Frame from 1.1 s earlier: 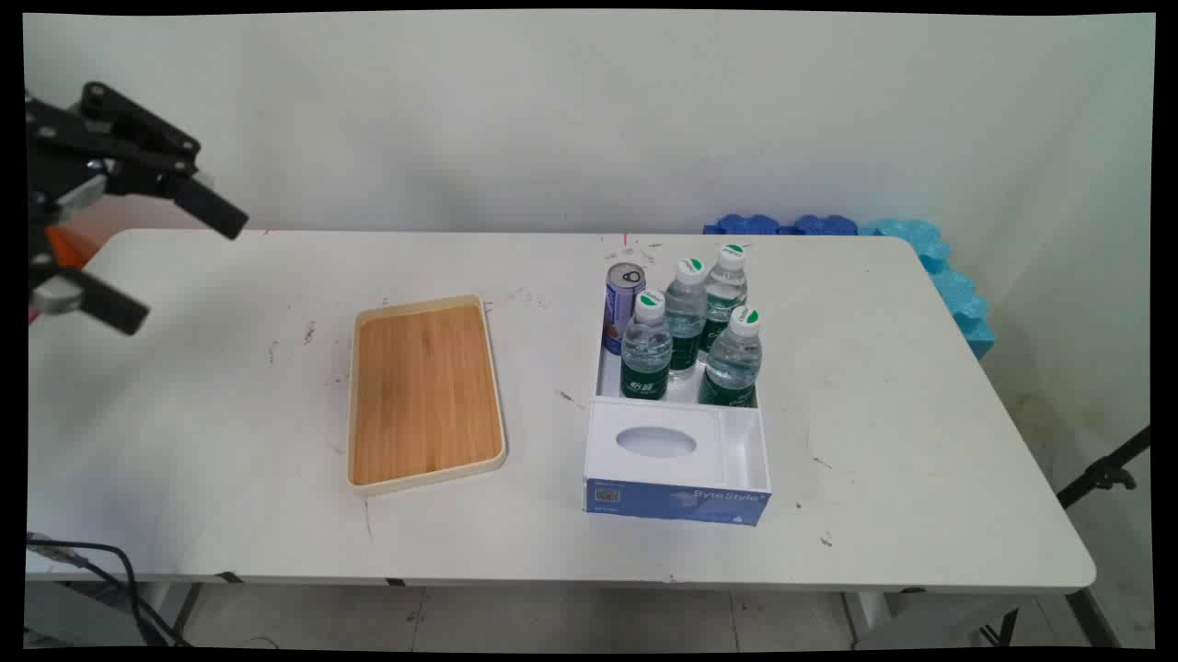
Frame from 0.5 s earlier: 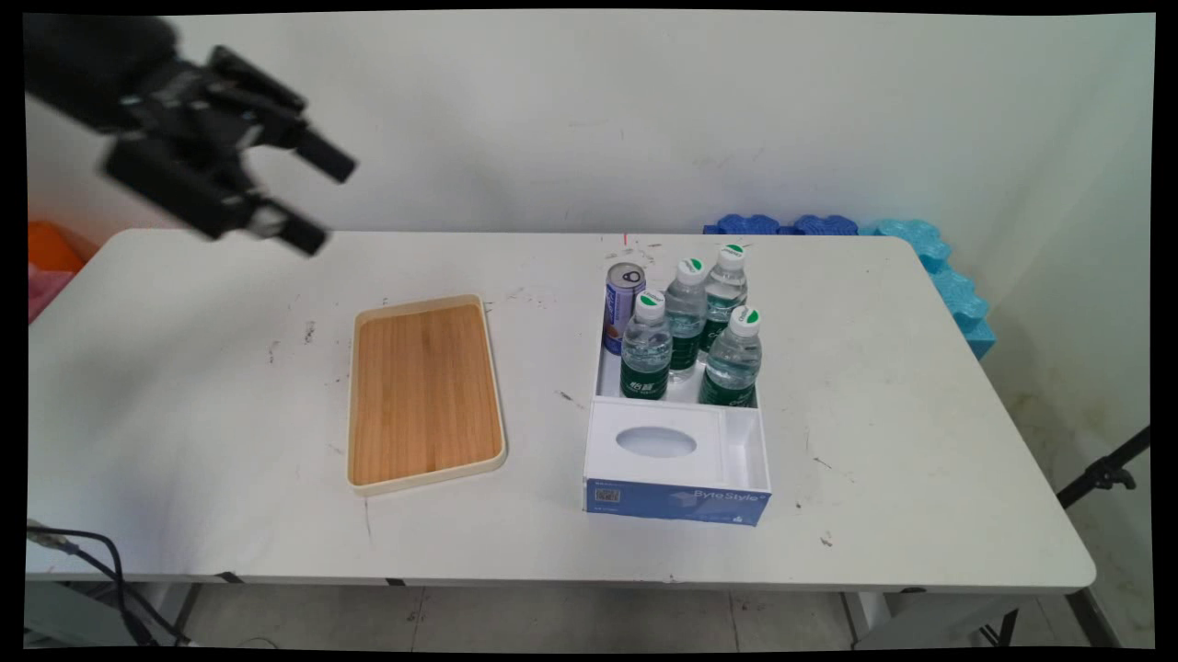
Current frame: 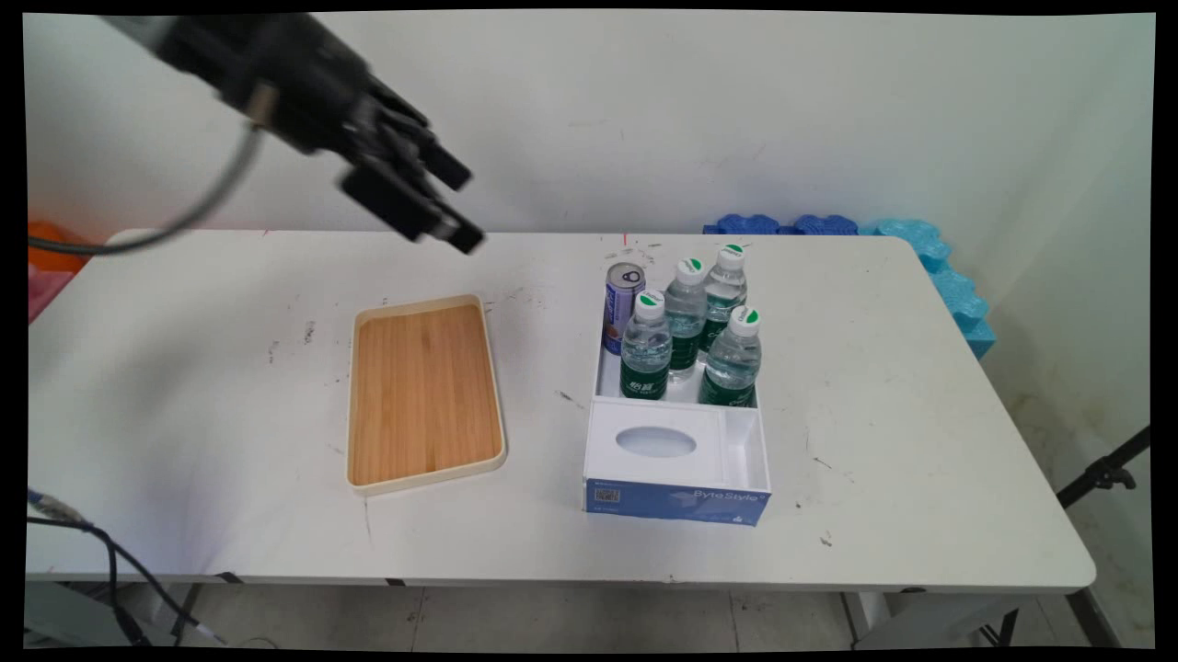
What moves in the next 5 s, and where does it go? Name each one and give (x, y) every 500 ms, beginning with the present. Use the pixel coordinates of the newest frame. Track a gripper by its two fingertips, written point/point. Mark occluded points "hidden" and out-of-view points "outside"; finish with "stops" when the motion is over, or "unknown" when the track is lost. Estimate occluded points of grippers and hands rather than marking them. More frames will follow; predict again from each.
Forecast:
clear water bottle with green label: (646, 349) (646, 349) (646, 349) (646, 349) (653, 348) (660, 349) (636, 316) (597, 267) (553, 279) (508, 323) (462, 367)
black robot gripper: (464, 180)/(475, 243) (557, 230)/(582, 288) (609, 274)/(635, 329) (637, 293)/(659, 348) (660, 312)/(682, 367) (668, 328)/(682, 370) (645, 299)/(655, 336) (607, 248)/(617, 287) (565, 262)/(572, 301) (521, 307)/(524, 347) (477, 353)/(476, 393)

